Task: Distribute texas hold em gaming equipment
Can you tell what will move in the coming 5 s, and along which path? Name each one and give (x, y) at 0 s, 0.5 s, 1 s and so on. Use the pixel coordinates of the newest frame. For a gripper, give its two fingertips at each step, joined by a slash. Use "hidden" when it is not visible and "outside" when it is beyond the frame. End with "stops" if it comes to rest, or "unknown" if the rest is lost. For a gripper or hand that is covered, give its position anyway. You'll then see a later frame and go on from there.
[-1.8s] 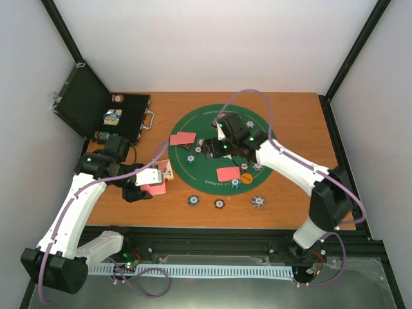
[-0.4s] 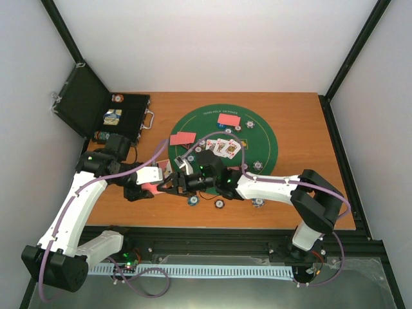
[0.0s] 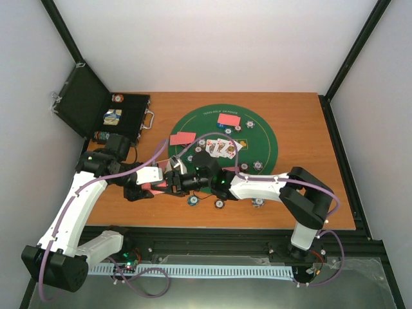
red-backed playing card: (153, 186) (155, 186) (160, 184) (166, 183) (171, 183) (186, 173) (218, 148) (236, 139) (239, 143) stops
robot's right gripper: (151, 187)/(159, 191) (147, 186)/(154, 189) (158, 183)/(163, 187) (164, 183)/(168, 185) (166, 183)/(169, 183) (174, 180)/(175, 180) (209, 147)/(210, 147) (240, 136)/(241, 136) (243, 144)/(247, 146) (247, 136)/(260, 141) (185, 163)/(197, 167)

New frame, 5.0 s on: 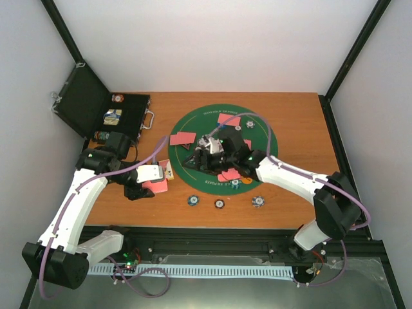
red-backed card deck: (154, 185) (154, 184) (154, 183) (154, 183) (154, 183) (154, 183) (154, 184) (149, 182) (140, 180) (141, 182) (142, 184)
red-backed playing card: (154, 184) (154, 183) (155, 183) (157, 182) (164, 179) (172, 173) (205, 155) (237, 145) (245, 148) stops
robot's left gripper: (152, 178)/(153, 195) (152, 177)/(153, 194) (152, 176)/(154, 193) (152, 176)/(153, 193) (151, 176)/(153, 193) (151, 176)/(153, 193) (150, 176)/(152, 193) (143, 174)/(147, 189) (134, 175)/(139, 188) (135, 177)/(140, 190) (136, 179)/(140, 192)
robot's right gripper: (182, 165)/(194, 168) (159, 179)/(169, 182) (151, 181)/(159, 186) (156, 180)/(163, 184) (165, 178)/(169, 180) (172, 175)/(172, 175) (210, 152)/(210, 152) (248, 141)/(248, 142) (253, 148)/(253, 148) (253, 146)/(257, 148) (254, 141)/(263, 146)

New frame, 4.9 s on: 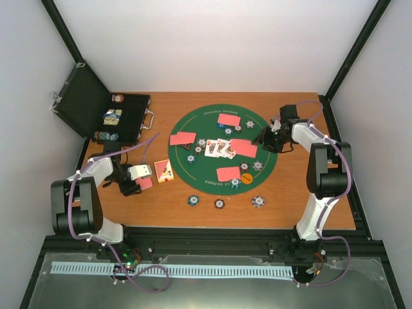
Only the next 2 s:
robot's left gripper: (136, 179)/(140, 192) (135, 175)/(141, 195) (136, 143)/(151, 159) (136, 150)/(154, 155) (129, 148)/(150, 150)
robot's right gripper: (254, 143)/(262, 148) (256, 134)/(269, 142) (272, 137)/(294, 147) (290, 145)/(313, 155) (288, 144)/(312, 151)

